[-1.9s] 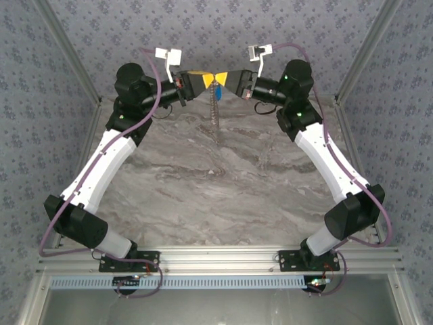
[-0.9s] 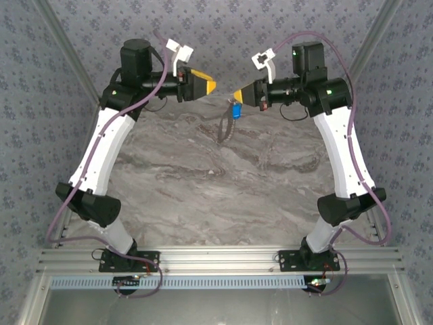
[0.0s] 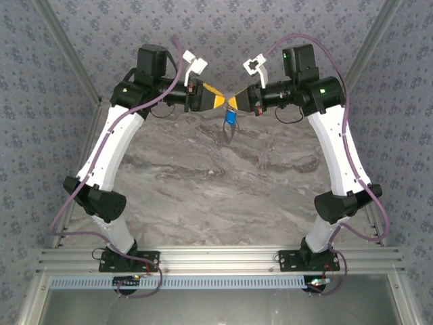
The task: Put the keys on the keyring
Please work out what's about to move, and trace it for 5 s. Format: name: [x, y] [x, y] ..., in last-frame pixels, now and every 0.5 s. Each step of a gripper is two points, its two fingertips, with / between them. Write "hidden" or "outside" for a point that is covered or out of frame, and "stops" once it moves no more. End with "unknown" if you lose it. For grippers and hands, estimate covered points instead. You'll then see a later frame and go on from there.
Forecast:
small silver keyring: [227, 106] [228, 104] [229, 100] [230, 94] [230, 89] [229, 87] [227, 87] [224, 86] [225, 82] stops
key with blue tag: [231, 116] [231, 114] [232, 110] [233, 105] [232, 102] [232, 102] [225, 103] [221, 102] [226, 94] stops
metal plate edged with rings: [230, 127] [225, 127] [226, 125] [231, 119] [229, 115] [225, 113] [216, 109] [211, 108] [222, 108] [219, 107] [219, 106]
robot's left gripper: [222, 98]/[223, 101] [226, 102]/[227, 104] [227, 102]/[227, 102] [228, 95]/[228, 95] [228, 89]/[228, 89] [227, 86]/[227, 86] [225, 87]/[225, 87] [223, 85]/[223, 85] [223, 80]/[223, 80] stops
robot's right gripper: [230, 103]/[230, 102] [228, 99]/[229, 99] [229, 99]/[229, 98] [244, 88]/[246, 87] [233, 96]/[235, 94] [233, 101]/[233, 101] [223, 106]/[223, 106] [221, 102]/[222, 102] [226, 99]/[228, 100] [246, 80]/[248, 81] [227, 75]/[229, 76]

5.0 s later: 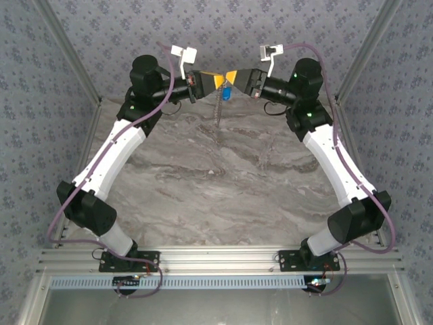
small silver keyring: [225, 79] [224, 79] [222, 79] [228, 78] [229, 90] [229, 104] stops
key with blue tag: [227, 92] [226, 92] [224, 90] [231, 91] [233, 102] [233, 114] [232, 118] stops
metal plate edged with rings: [219, 106] [219, 106] [220, 106] [226, 107] [227, 117] [229, 127] [230, 129] [227, 130] stops
robot's left gripper: [222, 79]/[223, 79] [222, 78]/[222, 78] [221, 78]/[221, 78] [218, 76]/[220, 78] [211, 70]/[214, 74] [219, 90]/[221, 94] [223, 98]/[225, 102] [225, 102]/[226, 105] [227, 104]/[228, 106] [226, 104]/[228, 107] [223, 101]/[225, 104]
robot's right gripper: [227, 75]/[229, 76] [226, 76]/[227, 77] [224, 78]/[225, 78] [229, 78]/[229, 78] [236, 86]/[236, 86] [233, 102]/[233, 102] stops

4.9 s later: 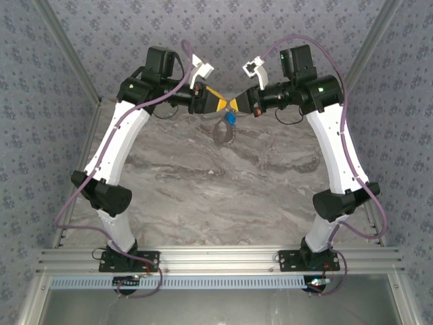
small silver keyring: [229, 106] [230, 104] [231, 103] [232, 102] [231, 92] [231, 87] [231, 84] [227, 83] [225, 84] [226, 83] [226, 80]
key with blue tag: [231, 118] [232, 116] [233, 115] [235, 114] [235, 104] [236, 100] [233, 100] [226, 99] [221, 102] [223, 102] [226, 98]
metal plate edged with rings: [224, 130] [226, 129] [229, 128] [231, 127] [228, 118] [230, 113] [227, 111] [217, 109] [211, 114] [214, 116] [216, 113]
robot's left gripper: [223, 101]/[225, 104] [226, 103]/[228, 106] [228, 105]/[228, 105] [230, 103]/[230, 103] [229, 91]/[229, 91] [229, 86]/[229, 86] [229, 82]/[229, 82] [227, 80]/[227, 80] [225, 81]/[225, 81] [224, 80]/[224, 80] [225, 74]/[225, 74]
robot's right gripper: [232, 104]/[232, 104] [231, 103]/[231, 103] [231, 103]/[231, 103] [234, 100]/[239, 97] [244, 93]/[250, 91] [235, 93]/[238, 91] [235, 97]/[235, 97] [230, 90]/[230, 90] [219, 95]/[220, 95] [232, 102]/[233, 103] [252, 76]/[253, 77]

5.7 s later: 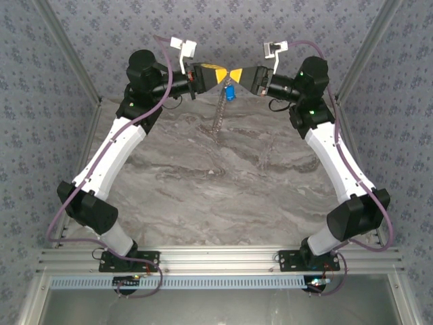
small silver keyring: [227, 75] [229, 77] [233, 82] [239, 104] [236, 103] [235, 103] [233, 103] stops
key with blue tag: [230, 91] [232, 93] [234, 95] [241, 116] [240, 117] [236, 116] [236, 117] [235, 118] hidden [233, 117] [235, 115]
metal plate edged with rings: [220, 109] [230, 101] [228, 105] [237, 127] [235, 131] [230, 129] [231, 131] [232, 131] [231, 129] stops
robot's left gripper: [225, 71]/[225, 71] [225, 71]/[225, 71] [224, 74]/[227, 77] [222, 81]/[225, 86] [228, 100]/[230, 104] [231, 102]/[233, 106] stops
robot's right gripper: [231, 74]/[232, 75] [228, 74]/[229, 74] [234, 77]/[234, 77] [241, 102]/[241, 101] [239, 101]/[239, 101] [235, 101]/[235, 101] stops

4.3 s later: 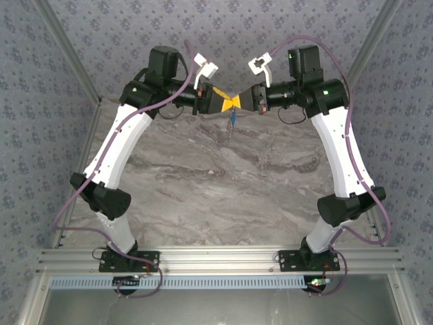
small silver keyring: [233, 103] [232, 103] [235, 95] [237, 88] [238, 83] [239, 80] stops
key with blue tag: [233, 117] [233, 118] [237, 110] [240, 103] [241, 97] stops
metal plate edged with rings: [230, 127] [230, 131] [233, 122] [236, 112] [236, 109] [235, 108] [234, 109] [232, 109] [235, 109] [244, 113] [240, 115]
robot's left gripper: [231, 103]/[232, 105] [231, 105]/[231, 105] [232, 100]/[232, 100] [235, 89]/[235, 89] [236, 80]/[236, 80] [236, 80]/[236, 80] [236, 81]/[236, 81] [236, 80]/[236, 80] [235, 79]/[235, 79] stops
robot's right gripper: [232, 102]/[233, 102] [232, 102]/[233, 102] [237, 88]/[240, 88] [253, 87]/[256, 87] [244, 94]/[248, 94] [241, 100]/[247, 99] [239, 93]/[242, 93] [239, 93]/[240, 93] [239, 98]/[239, 98] [241, 100]/[241, 100] [243, 97]/[244, 97]

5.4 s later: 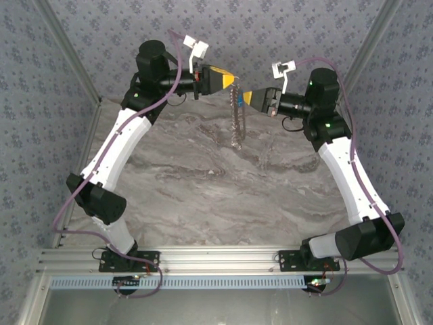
key with blue tag: [240, 98] [231, 97] [231, 98] [233, 96] [234, 94] [235, 94] [237, 94] [241, 99] [243, 97] [240, 95] [239, 89]
metal plate edged with rings: [237, 116] [226, 102] [230, 100] [225, 103] [224, 106] [227, 107] [229, 109] [231, 112] [231, 112] [229, 110] [228, 110]
robot's right gripper: [243, 96]/[244, 96] [236, 95]/[238, 95] [234, 96]/[236, 96] [233, 95]/[236, 94] [230, 96]/[232, 96] [230, 99]/[233, 98] [232, 100]/[232, 100] [236, 106]/[237, 106] [239, 104]/[239, 104] [237, 103]/[237, 103] [236, 97]/[236, 97]

